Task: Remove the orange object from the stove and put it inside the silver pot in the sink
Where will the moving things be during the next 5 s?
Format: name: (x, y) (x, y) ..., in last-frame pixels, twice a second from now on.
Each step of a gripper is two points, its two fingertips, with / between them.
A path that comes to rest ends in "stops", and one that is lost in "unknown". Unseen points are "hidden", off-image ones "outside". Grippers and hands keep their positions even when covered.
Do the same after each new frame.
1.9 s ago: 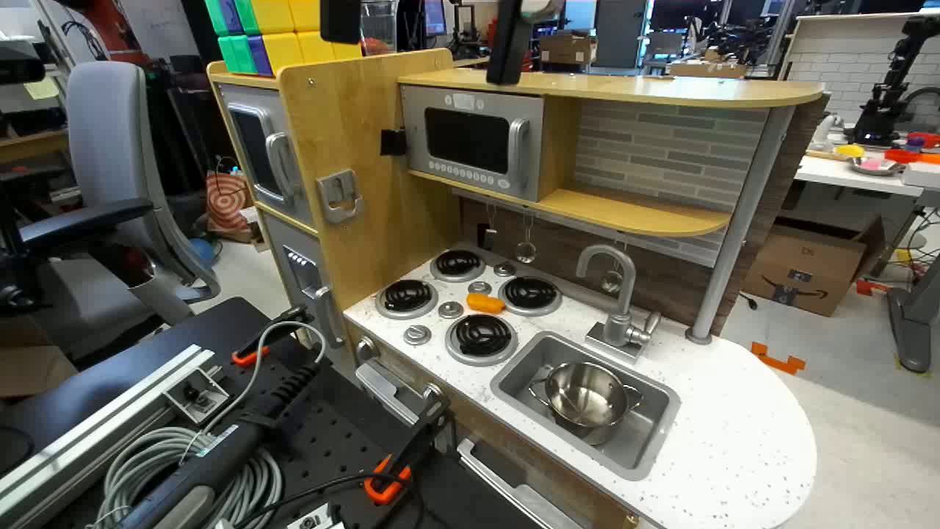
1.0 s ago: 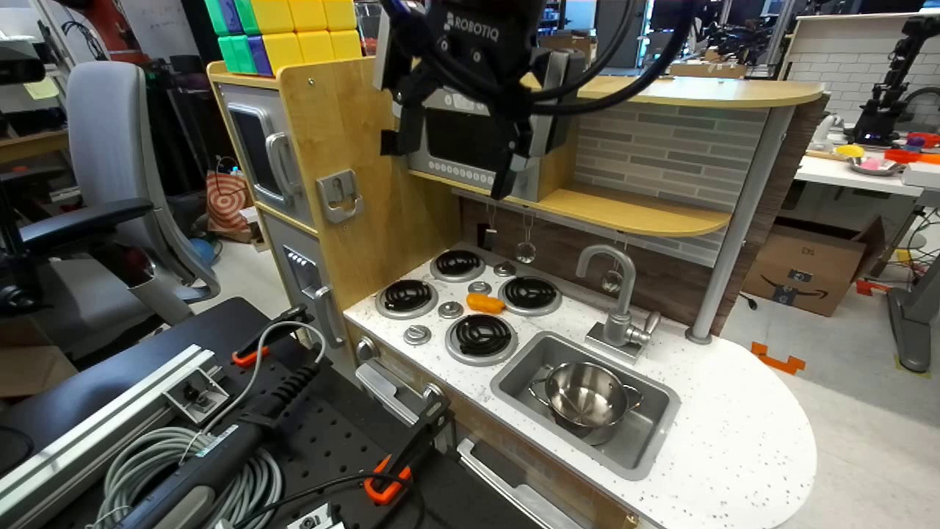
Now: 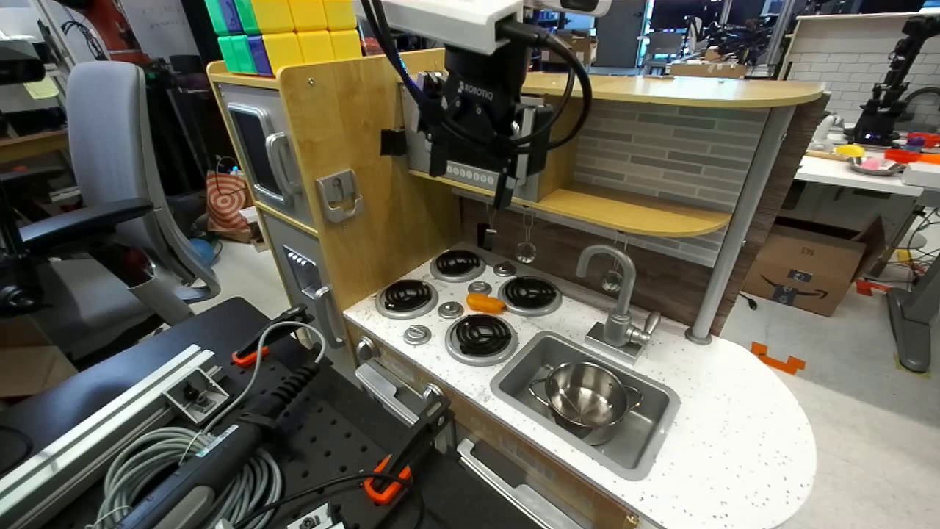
gripper: (499, 207)/(440, 178) (549, 205)/(500, 174) (499, 268)/(480, 230) (458, 273)/(458, 238) (460, 272)/(461, 237) (475, 289)/(472, 254) (469, 313)/(465, 279) (481, 305)/(473, 272) (480, 302)/(472, 269) (479, 305)/(472, 271) (487, 307)/(484, 288)

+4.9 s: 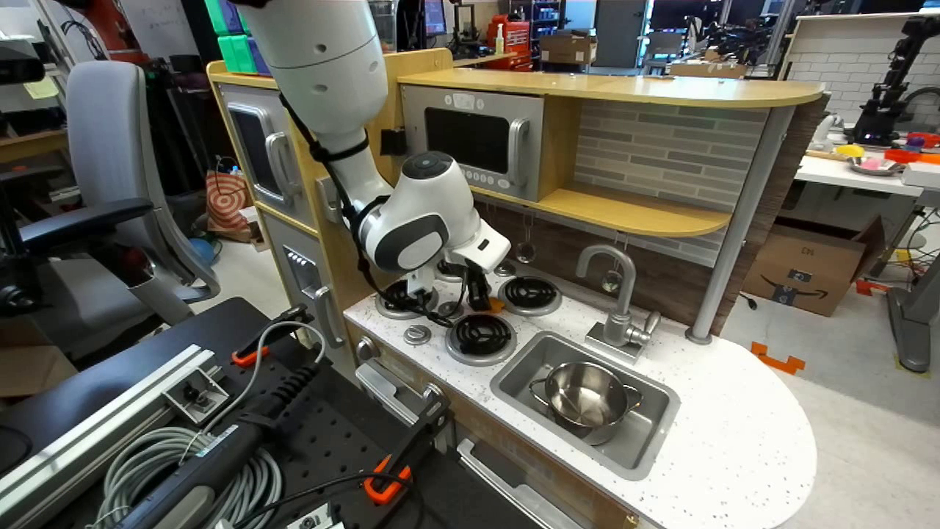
orange toy drumstick: (486, 304) (483, 295) (483, 295) (483, 295) (483, 295) (483, 295) (483, 295) (483, 295) (487, 294) (498, 292) (508, 289)
gripper: (486, 308)/(483, 286) (480, 296)/(479, 294) (478, 296)/(478, 296) (475, 293)/(475, 292) (474, 297)/(475, 285) (465, 317)/(467, 286) (463, 306)/(464, 271) (475, 300)/(476, 265) (480, 309)/(480, 274) (479, 302)/(479, 278) (489, 299)/(489, 283)

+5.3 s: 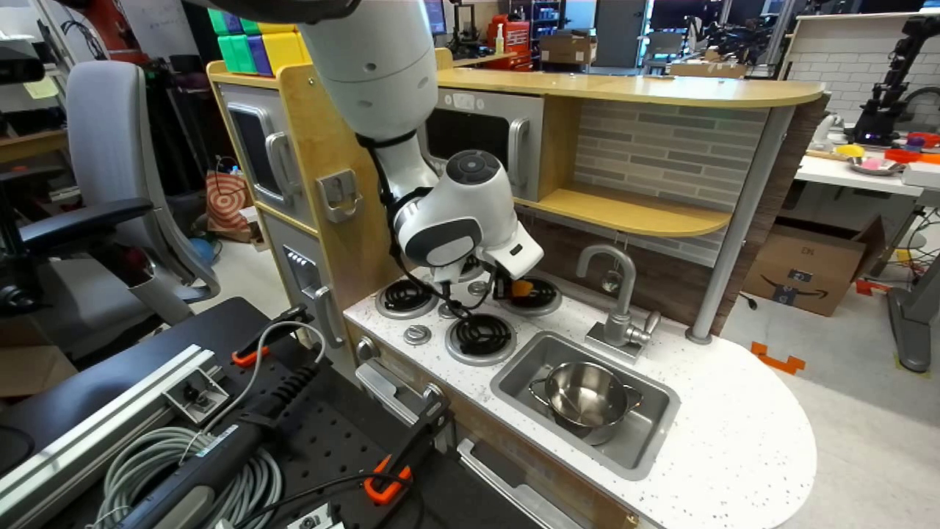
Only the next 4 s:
orange toy drumstick: (514, 288) (561, 306) (595, 341) (608, 366) (603, 390) (583, 398) (566, 400) stops
gripper: (509, 298)/(509, 281) (552, 316)/(554, 297) (587, 353)/(594, 332) (585, 370)/(596, 352) (588, 401)/(601, 385) (572, 395)/(586, 381) (561, 394)/(586, 366) (570, 376)/(579, 344) (575, 356)/(566, 318)

